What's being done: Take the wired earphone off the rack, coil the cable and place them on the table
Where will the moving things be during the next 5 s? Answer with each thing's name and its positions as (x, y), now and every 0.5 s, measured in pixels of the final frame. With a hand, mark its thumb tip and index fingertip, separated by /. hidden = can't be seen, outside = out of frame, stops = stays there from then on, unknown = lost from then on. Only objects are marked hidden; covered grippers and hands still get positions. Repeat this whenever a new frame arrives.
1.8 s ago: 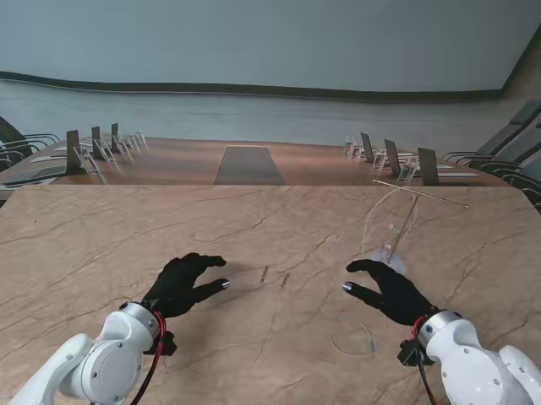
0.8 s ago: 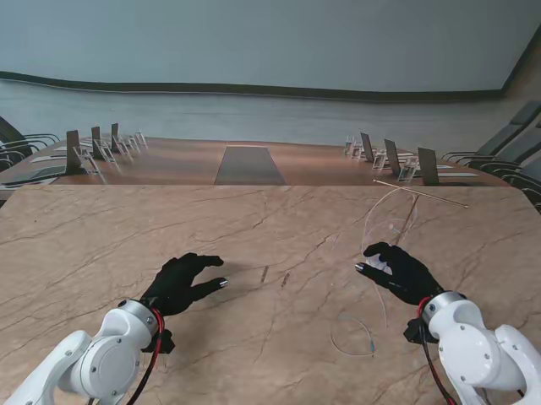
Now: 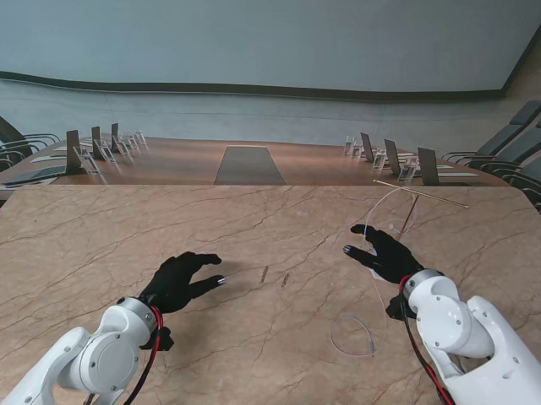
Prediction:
white wired earphones: (374, 262) (373, 262) (373, 262) (373, 263) (372, 263) (366, 265) (361, 268) (356, 271) (352, 271) (349, 271) (347, 271)
left hand: (224, 280)/(221, 261) (225, 280)/(223, 261) (228, 281)/(225, 262) (236, 281)/(234, 263) (247, 280)/(247, 263) (262, 278)/(262, 262) (279, 272)/(280, 259) (298, 259)/(298, 248) (318, 246)/(316, 239) (337, 239)/(334, 233) (352, 233)/(349, 228)
right hand: (344, 249)/(351, 230) (345, 245)/(346, 235) (352, 254)/(345, 251) (355, 262)/(351, 265) (353, 273)/(353, 278) (343, 289)/(345, 295) (334, 306)/(336, 313) (323, 319)/(327, 327) (313, 329)/(317, 336) (304, 334)/(308, 342) (299, 339)/(303, 348)

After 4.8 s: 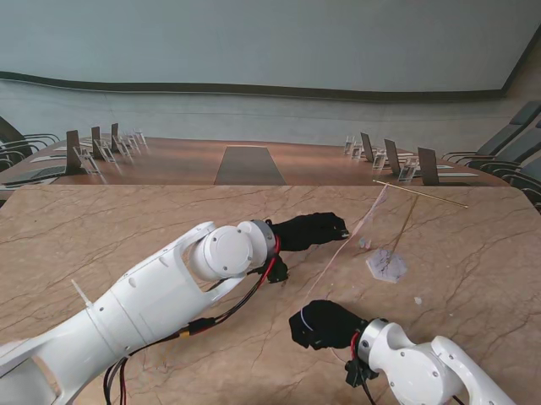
white wired earphones: (347, 272) (347, 271) (347, 273) (347, 273) (346, 273) (343, 275) (338, 280) (338, 282) (339, 284) (340, 286) (340, 289)
left hand: (348, 235)/(345, 230) (356, 232)/(354, 226) (363, 233)/(361, 226) (363, 238)/(362, 227) (359, 237)/(361, 227) (354, 241)/(358, 230) (350, 249)/(353, 239) (347, 261)/(351, 249) (348, 273)/(353, 261) (351, 284)/(356, 271) (351, 291)/(356, 278)
right hand: (300, 337)/(304, 346) (299, 341)/(303, 349) (302, 342)/(306, 350) (302, 343)/(306, 351) (303, 344)/(304, 347) (310, 337)/(306, 321) (328, 314)/(326, 286) (342, 284)/(342, 260) (349, 262)/(348, 238) (349, 248)/(349, 223) (346, 237)/(346, 213)

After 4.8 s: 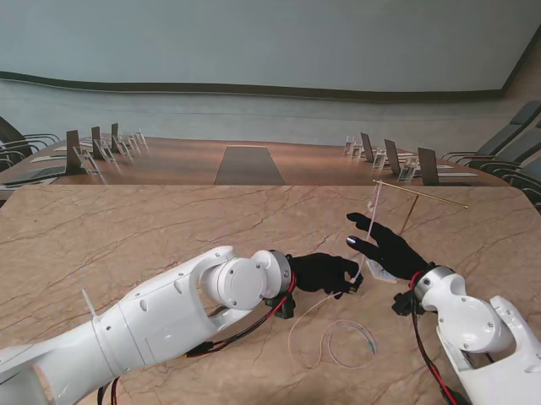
white wired earphones: (340, 289) (340, 289) (340, 287) (341, 286) (342, 283) (343, 280) (344, 277) (345, 271) (346, 265) (346, 260) (345, 256)
left hand: (352, 290)/(357, 278) (351, 292)/(356, 279) (351, 290)/(356, 277) (354, 287)/(358, 273) (357, 282)/(362, 267) (358, 276)/(363, 261) (358, 269)/(363, 255) (358, 260)/(362, 245) (358, 252)/(362, 236) (358, 244)/(362, 228) (356, 238)/(360, 222)
right hand: (347, 240)/(347, 216) (345, 231)/(345, 208) (346, 226)/(341, 200) (350, 218)/(340, 191) (355, 212)/(345, 184) (355, 206)/(343, 179) (356, 199)/(344, 172) (358, 188)/(347, 159) (361, 180)/(351, 151) (364, 174)/(355, 145) (366, 168)/(355, 139)

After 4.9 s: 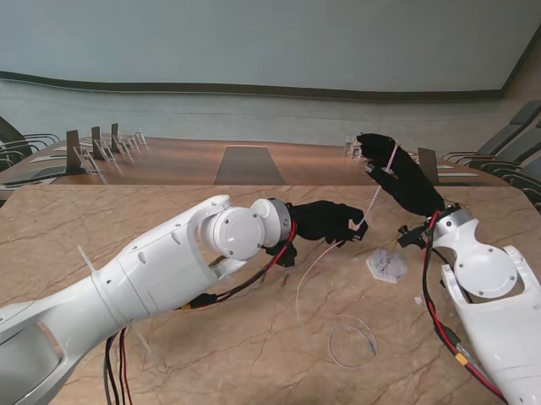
white wired earphones: (346, 256) (342, 256) (335, 268) (330, 280) (325, 285) (320, 290) (317, 293) (316, 292) (315, 289) (314, 286) (316, 283)
left hand: (357, 238)/(361, 222) (355, 236)/(358, 220) (341, 247)/(344, 232) (326, 257)/(330, 243) (317, 255)/(321, 242) (309, 250)/(313, 237) (302, 245)/(307, 232) (300, 235)/(304, 225) (297, 227)/(301, 219) (297, 223)/(299, 215) (300, 222)/(302, 215)
right hand: (367, 167)/(358, 138) (361, 174)/(347, 143) (340, 198)/(323, 168) (319, 221)/(300, 193) (306, 239)/(286, 212) (294, 257)/(273, 231) (285, 272)/(263, 248) (288, 281)/(266, 260) (292, 289)/(272, 269) (295, 287)/(278, 269) (298, 276)/(282, 261)

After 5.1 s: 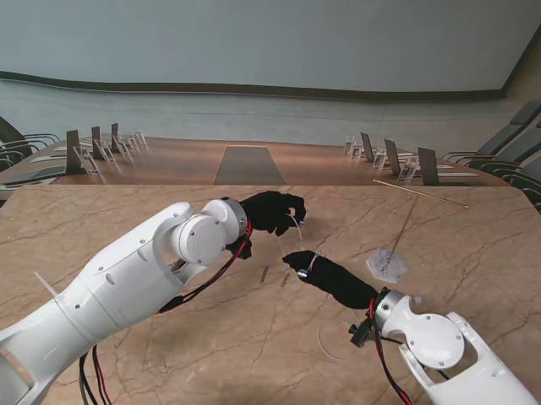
white wired earphones: (316, 283) (320, 282) (320, 283) (321, 279) (321, 275) (319, 272) (316, 270) (311, 268) (305, 265) stops
left hand: (302, 223)/(303, 215) (307, 228)/(308, 218) (310, 238)/(314, 228) (310, 251)/(313, 241) (310, 262)/(312, 252) (312, 264)/(315, 253) (310, 260)/(313, 249) (307, 253)/(310, 242) (304, 243)/(307, 233) (301, 232)/(303, 223) (299, 226)/(300, 217)
right hand: (299, 273)/(283, 259) (309, 262)/(293, 245) (314, 248)/(299, 232) (315, 238)/(298, 214) (315, 231)/(296, 201) (313, 237)/(286, 201) (306, 246)/(273, 208) (301, 256)/(264, 218) (299, 267)/(259, 231) (299, 277)/(260, 244) (299, 283)/(265, 256)

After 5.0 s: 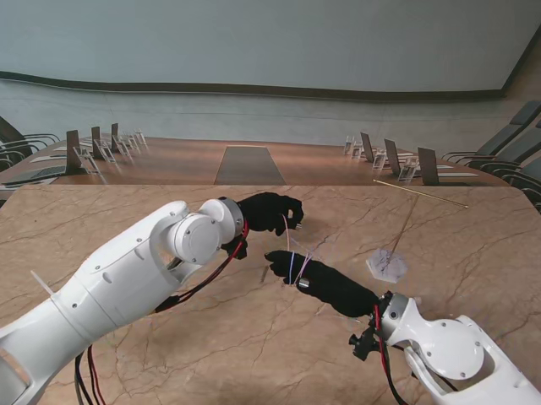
white wired earphones: (303, 268) (304, 259) (304, 255) (304, 253) (303, 257) (304, 252) (308, 247) (314, 248) (315, 244) (319, 235) (314, 230)
left hand: (299, 226)/(300, 217) (296, 220)/(298, 211) (295, 216)/(296, 209) (295, 214)/(295, 208) (295, 211)/(296, 202) (299, 208)/(298, 200) (306, 212)/(303, 203) (311, 222)/(309, 214) (311, 228)/(309, 219) (311, 236)/(309, 226) (315, 255)/(314, 244)
right hand: (299, 283)/(265, 256) (305, 285)/(273, 259) (307, 285)/(276, 260) (307, 282)/(276, 259) (306, 277)/(277, 256) (307, 269)/(281, 249) (309, 258)/(286, 236) (315, 243)/(296, 221) (323, 229)/(304, 204) (333, 221)/(316, 193) (325, 224)/(301, 192)

